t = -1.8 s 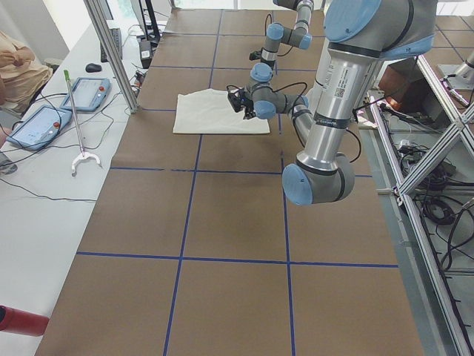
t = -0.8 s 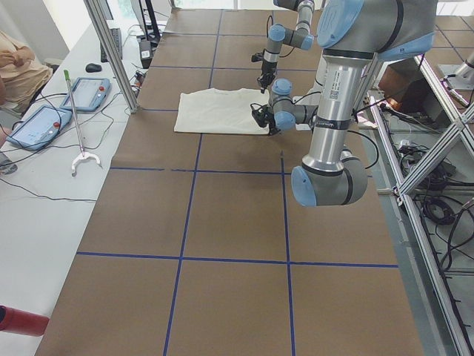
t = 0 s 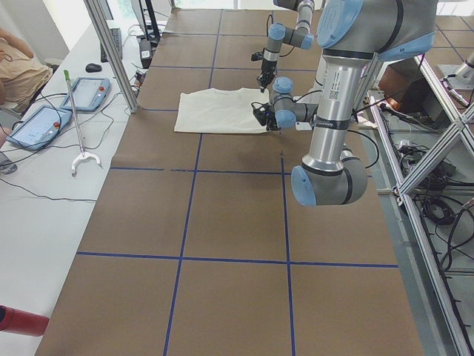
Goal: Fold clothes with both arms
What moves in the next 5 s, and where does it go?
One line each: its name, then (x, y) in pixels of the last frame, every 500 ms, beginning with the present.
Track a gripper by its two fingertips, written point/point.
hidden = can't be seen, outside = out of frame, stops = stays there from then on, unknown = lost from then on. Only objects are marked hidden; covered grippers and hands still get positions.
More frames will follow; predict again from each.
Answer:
cream cloth garment: (222, 112) (224, 111) (225, 110) (223, 110) (218, 111) (216, 111) (214, 111) stops
robot's left gripper: (268, 129)/(267, 129) (275, 104)/(275, 103) (265, 104)/(265, 103) (241, 104)/(241, 103) (223, 112)/(222, 112) (208, 116)/(208, 116) (198, 120)/(197, 119) (190, 120)/(189, 113) (201, 113)/(199, 106) (223, 119)/(223, 119) (218, 127)/(218, 127)
robot's right gripper: (262, 93)/(263, 93) (267, 82)/(268, 81) (252, 73)/(253, 73) (230, 75)/(231, 75) (213, 82)/(214, 82) (205, 88)/(206, 88) (203, 91)/(203, 91) (199, 91)/(206, 89) (199, 87)/(210, 85) (205, 81)/(216, 79) (205, 80)/(217, 78)

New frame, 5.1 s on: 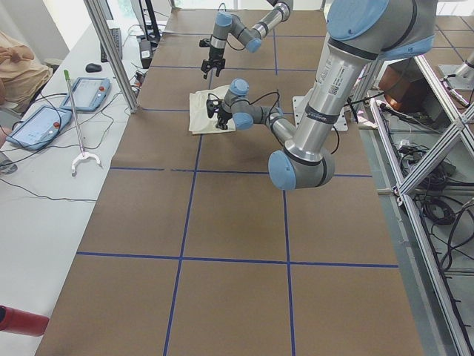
robot's left gripper: (217, 127)/(217, 127) (213, 119)/(213, 119) (219, 117)/(219, 117) (199, 140)/(199, 139) (167, 188)/(169, 185) (164, 205)/(174, 188) (177, 223)/(188, 200) (178, 236)/(189, 213) (180, 253)/(192, 227) (198, 260)/(208, 233) (206, 257)/(215, 230)
robot's right gripper: (205, 79)/(216, 77) (207, 76)/(218, 75) (211, 63)/(221, 61) (219, 36)/(225, 31) (231, 15)/(233, 10) (235, 14)/(236, 9) (239, 17)/(239, 12) (241, 17)/(240, 11) (241, 14)/(240, 8) (244, 11)/(244, 4) (246, 10)/(247, 4)

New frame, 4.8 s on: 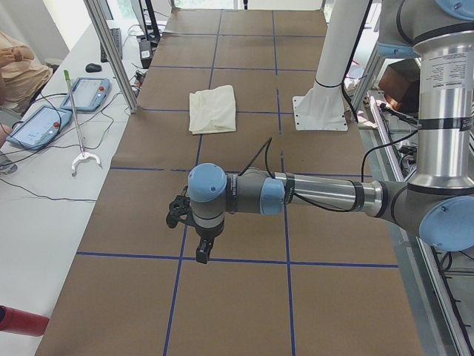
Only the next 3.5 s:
robot's left gripper: (206, 258)/(215, 231) (206, 259)/(215, 232) (213, 264)/(222, 236) (219, 266)/(224, 239) (220, 265)/(225, 238) (213, 251)/(220, 225) (211, 249)/(218, 224) (208, 250)/(216, 224)

